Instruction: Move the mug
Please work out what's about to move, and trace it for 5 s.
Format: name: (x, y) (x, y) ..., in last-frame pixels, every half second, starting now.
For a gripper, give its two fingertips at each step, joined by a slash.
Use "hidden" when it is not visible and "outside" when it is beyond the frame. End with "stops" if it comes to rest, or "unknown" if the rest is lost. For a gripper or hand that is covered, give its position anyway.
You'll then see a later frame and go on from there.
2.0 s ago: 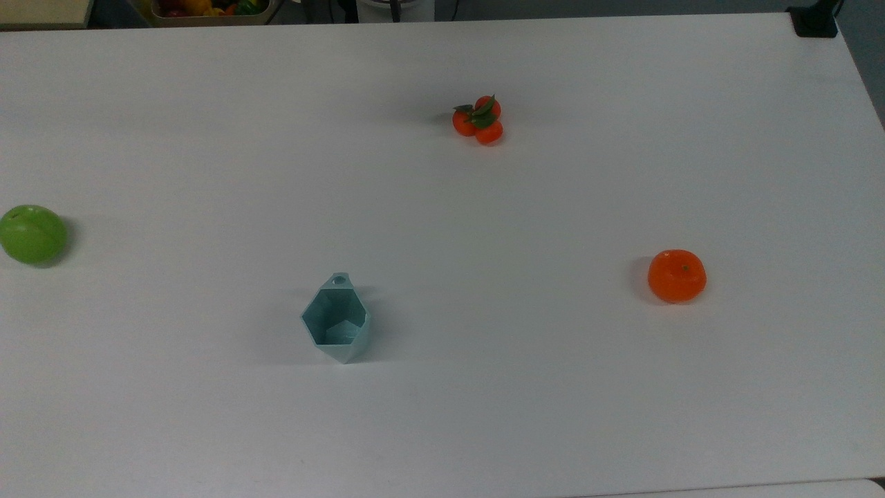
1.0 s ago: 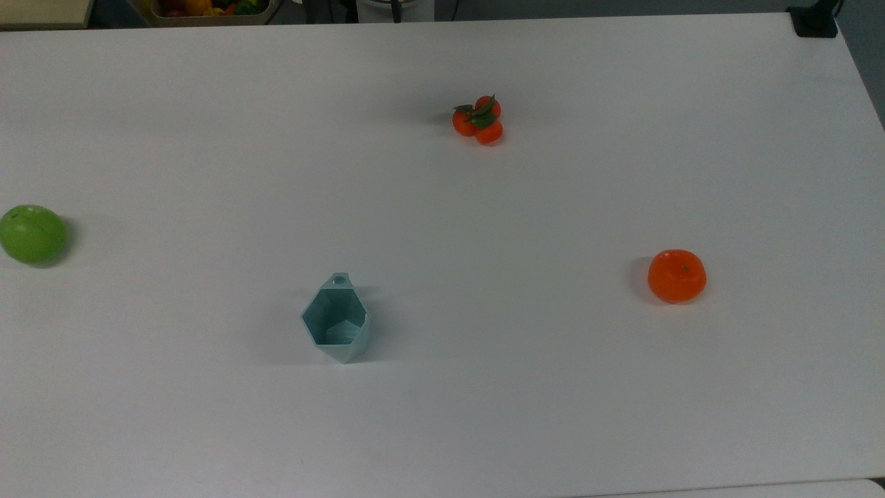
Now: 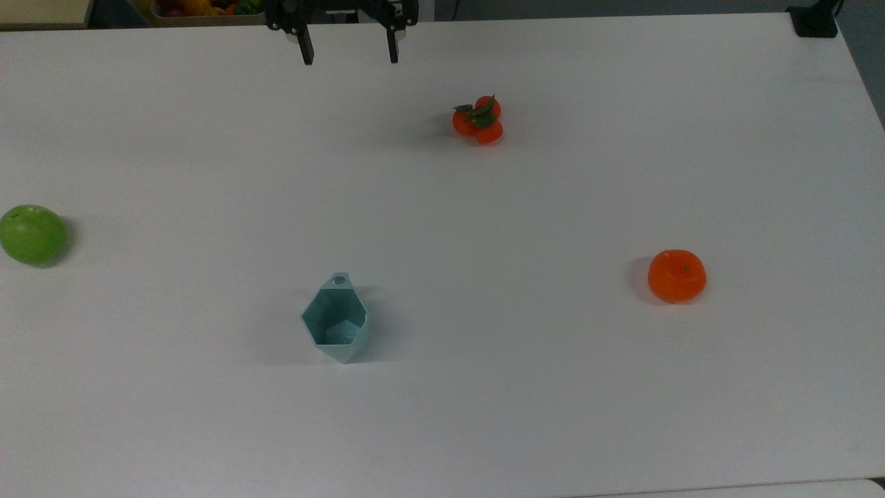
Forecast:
teal hexagonal mug: (337, 321) (337, 321) (337, 321) (337, 321) (337, 321) (337, 321) (337, 321) (335, 323) (333, 324) (324, 321) (308, 283)
gripper: (312, 62)/(390, 61) (304, 132)/(379, 132) (299, 195)/(362, 198) (310, 241)/(358, 244) (318, 261)/(364, 264) (320, 280)/(365, 282) (320, 290)/(364, 292) (326, 295)/(356, 296) (334, 298)/(350, 299) (324, 297)/(341, 298) (312, 263)/(330, 265)

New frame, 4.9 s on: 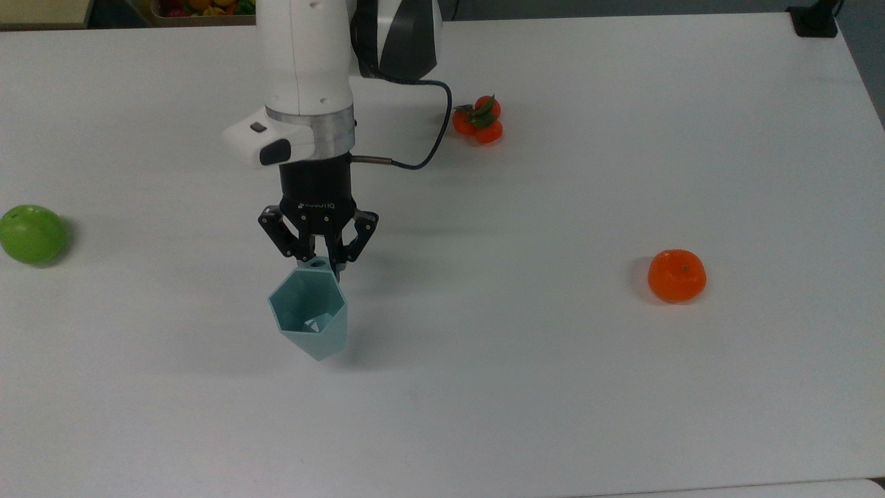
teal hexagonal mug: (311, 310) (300, 213) (312, 131) (309, 116) (318, 137) (321, 144) stops
gripper: (315, 282)/(332, 284) (305, 184)/(324, 186) (313, 104)/(330, 104) (305, 92)/(320, 92) (314, 119)/(328, 119) (316, 122)/(330, 122) (317, 117)/(342, 116) (300, 98)/(357, 94) (285, 19)/(354, 15) outside (304, 28)/(381, 31)

